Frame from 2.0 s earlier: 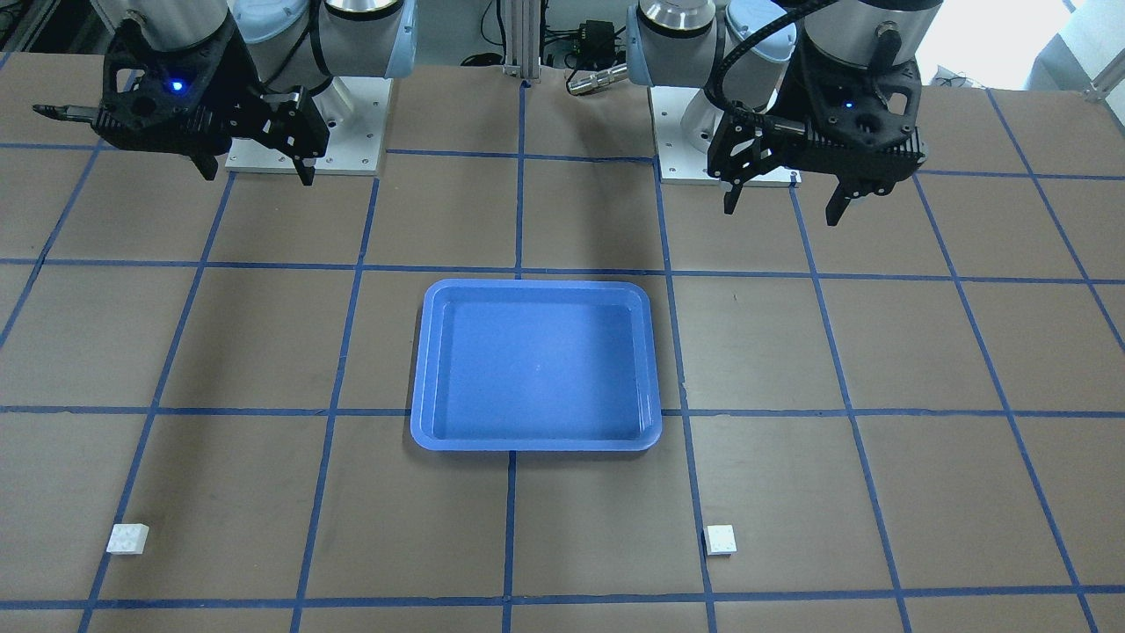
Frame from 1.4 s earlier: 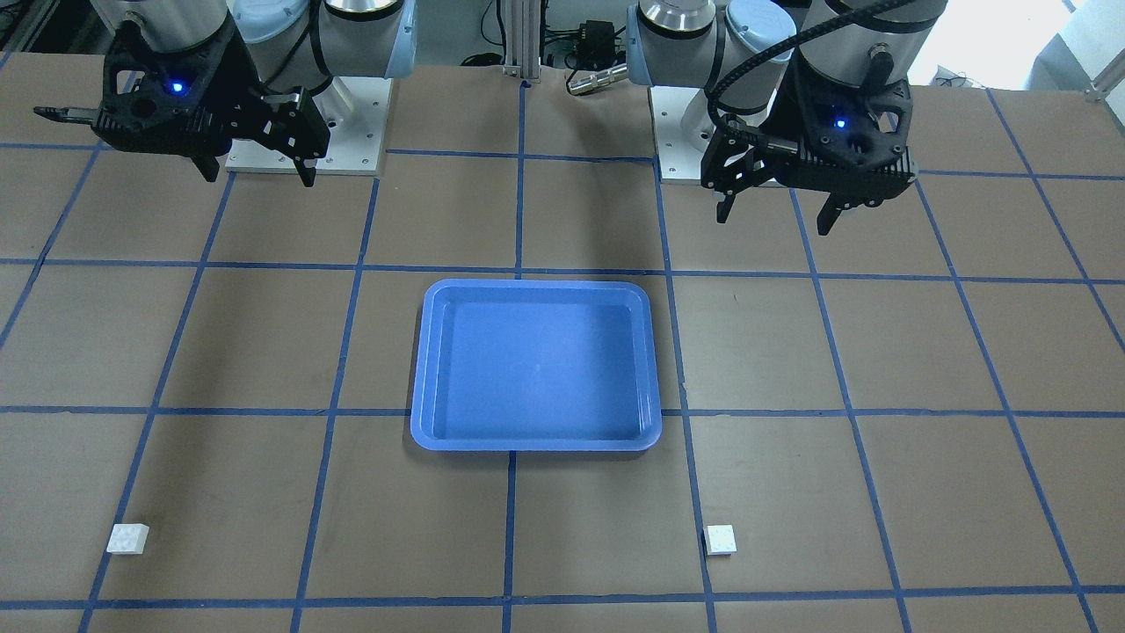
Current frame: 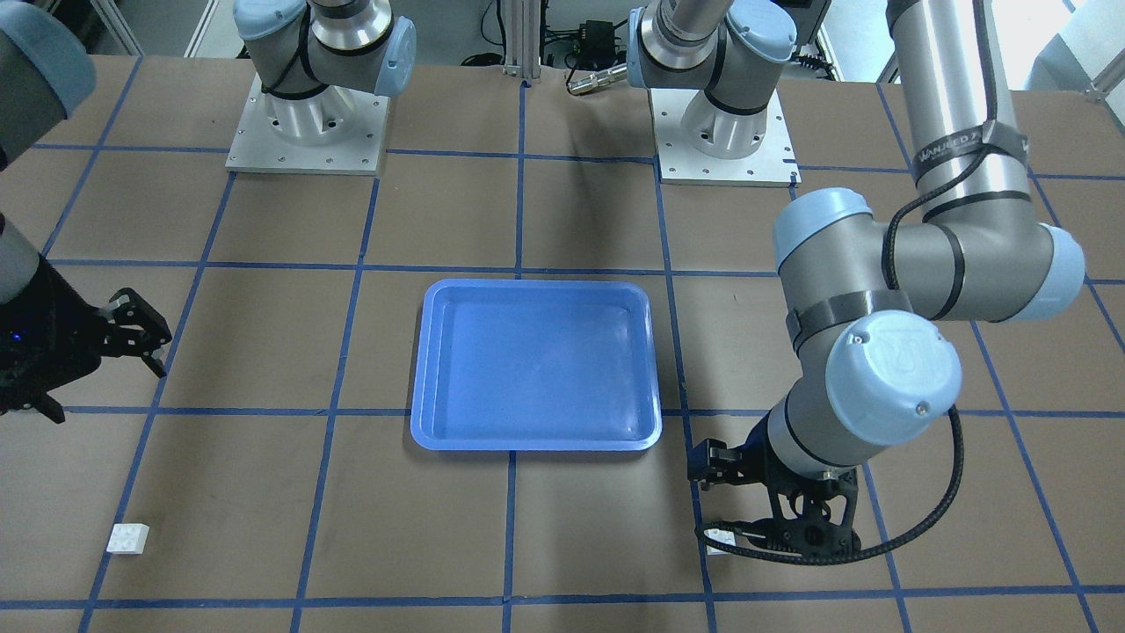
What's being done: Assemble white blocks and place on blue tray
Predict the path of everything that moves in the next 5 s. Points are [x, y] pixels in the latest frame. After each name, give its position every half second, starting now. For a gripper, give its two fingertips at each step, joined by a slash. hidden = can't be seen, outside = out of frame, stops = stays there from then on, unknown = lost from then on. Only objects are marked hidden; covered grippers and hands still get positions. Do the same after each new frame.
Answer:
robot's left gripper: [784, 489]/[707, 482] [765, 533]/[694, 526] [754, 538]/[687, 531] [750, 539]/[692, 534] [735, 538]/[704, 537] [725, 520]/[698, 519] [617, 422]/[591, 422] [566, 374]/[541, 374] [569, 371]/[546, 371] [569, 369]/[546, 370] [575, 365]/[533, 365]
robot's right gripper: [161, 372]/[69, 413] [153, 415]/[83, 478] [137, 433]/[82, 502] [112, 463]/[60, 535] [102, 496]/[50, 570] [110, 504]/[67, 578] [122, 492]/[88, 564] [120, 496]/[91, 568] [131, 499]/[105, 570] [133, 510]/[114, 561] [126, 520]/[116, 548]

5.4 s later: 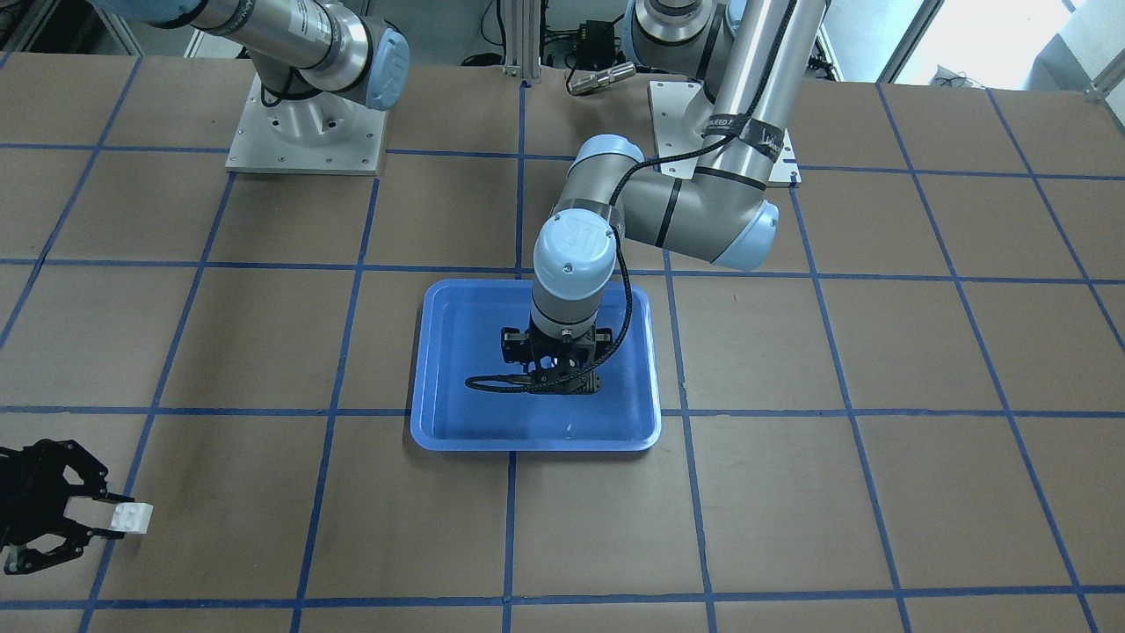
small white block: [132, 517] [229, 480] [326, 442] [400, 412] [446, 391] [487, 372] [505, 370] [518, 370] [523, 370] [529, 370] [535, 366]
robot's left gripper: [576, 366]/[528, 366] [606, 373]/[557, 373] [598, 362]/[591, 361] [598, 361]/[598, 361] [588, 357]/[588, 357] [589, 358]/[589, 358] [582, 358]/[581, 358] stops
robot's right gripper: [130, 505]/[121, 534] [194, 481]/[188, 511] [319, 441]/[315, 471] [402, 392]/[399, 419] [453, 374]/[448, 398] [484, 360]/[480, 382] [502, 354]/[498, 376] [515, 361]/[511, 383] [517, 365]/[514, 386] [524, 359]/[520, 380] [529, 353]/[525, 374]

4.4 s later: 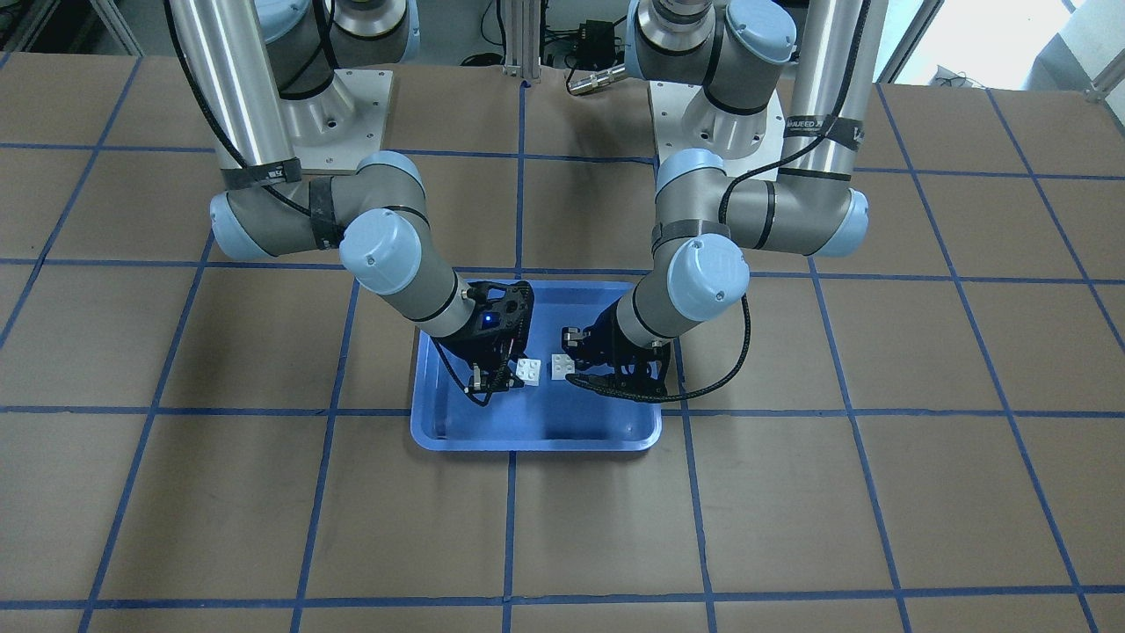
robot's left gripper: [579, 363]/[578, 363] [577, 363]/[577, 363] [576, 362]/[576, 362] [576, 361]/[576, 361] [576, 361]/[575, 361] [571, 360]/[571, 360] [567, 357]/[567, 357] [590, 359]/[590, 359] [661, 335]/[661, 335] [754, 284]/[753, 284] [792, 251]/[756, 247]
robot's right gripper: [522, 360]/[519, 382] [527, 355]/[524, 376] [531, 351]/[528, 372] [532, 344]/[526, 378] [529, 333]/[516, 386] [490, 320]/[448, 370] [429, 308]/[362, 340] [359, 272]/[279, 283] [292, 215]/[204, 215] [285, 211]/[197, 204] [290, 211]/[205, 198]

